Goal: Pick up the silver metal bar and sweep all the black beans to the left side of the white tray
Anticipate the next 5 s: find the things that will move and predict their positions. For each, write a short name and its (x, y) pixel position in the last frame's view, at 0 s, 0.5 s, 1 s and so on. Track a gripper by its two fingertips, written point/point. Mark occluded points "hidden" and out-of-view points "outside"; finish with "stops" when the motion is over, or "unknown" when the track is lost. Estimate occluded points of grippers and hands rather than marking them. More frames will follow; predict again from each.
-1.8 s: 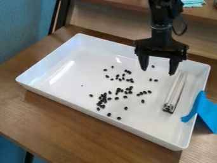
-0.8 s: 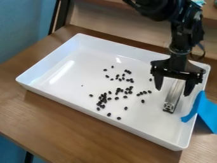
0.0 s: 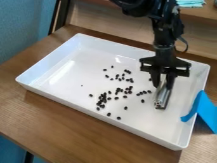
silver metal bar: (164, 90) (138, 87) (104, 84) (75, 77) (56, 61) (52, 51) (96, 68) (138, 93) (161, 112) (158, 116) (137, 109)
black beans: (120, 90) (116, 90) (98, 86) (75, 80) (67, 79) (64, 79) stops
black robot gripper: (156, 87)/(169, 90) (129, 85)/(141, 87) (96, 81)/(107, 83) (67, 74)/(77, 77) (48, 59)/(57, 62) (43, 49)/(52, 51) (88, 66)/(98, 67) (130, 90)/(143, 91) (153, 109)/(167, 112) (150, 112)/(164, 116) (130, 105)/(142, 109)

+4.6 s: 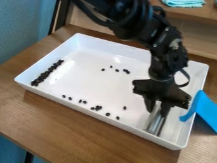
silver metal bar: (158, 117) (132, 107) (107, 99) (85, 91) (72, 82) (54, 67) (32, 47) (77, 60) (122, 73) (168, 86) (186, 93)
black beans: (64, 79) (63, 79) (60, 79) (56, 79) (53, 77) (51, 76) (49, 75) stops
black robot gripper: (150, 113)/(163, 117) (125, 103)/(137, 107) (100, 95)/(111, 99) (77, 88)/(87, 92) (64, 79)/(73, 83) (45, 65)/(54, 68) (22, 46)/(31, 49) (68, 58)/(78, 60) (114, 70)/(124, 72) (160, 82)/(172, 85) (178, 90)/(191, 94)

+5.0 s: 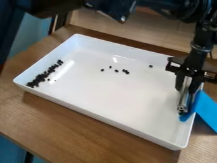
silver metal bar: (186, 93) (170, 83) (151, 77) (133, 74) (114, 72) (96, 70) (82, 69) (70, 68) (72, 63) (92, 59) (106, 61)
black robot gripper: (178, 90)/(191, 94) (162, 80)/(174, 83) (144, 74)/(155, 76) (125, 70)/(134, 72) (107, 69)/(114, 70) (88, 67)/(93, 68) (75, 66)/(80, 67) (63, 64)/(68, 66) (65, 59)/(70, 61) (86, 55)/(91, 56) (100, 58)/(105, 59)

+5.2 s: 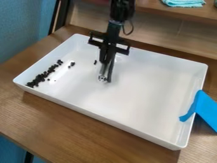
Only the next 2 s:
silver metal bar: (107, 66) (92, 65) (70, 62) (67, 59) (70, 64)
black robot gripper: (102, 63)/(106, 64) (87, 61)/(91, 63) (64, 59)/(68, 61) (59, 56)/(65, 57) (62, 62)/(67, 62)

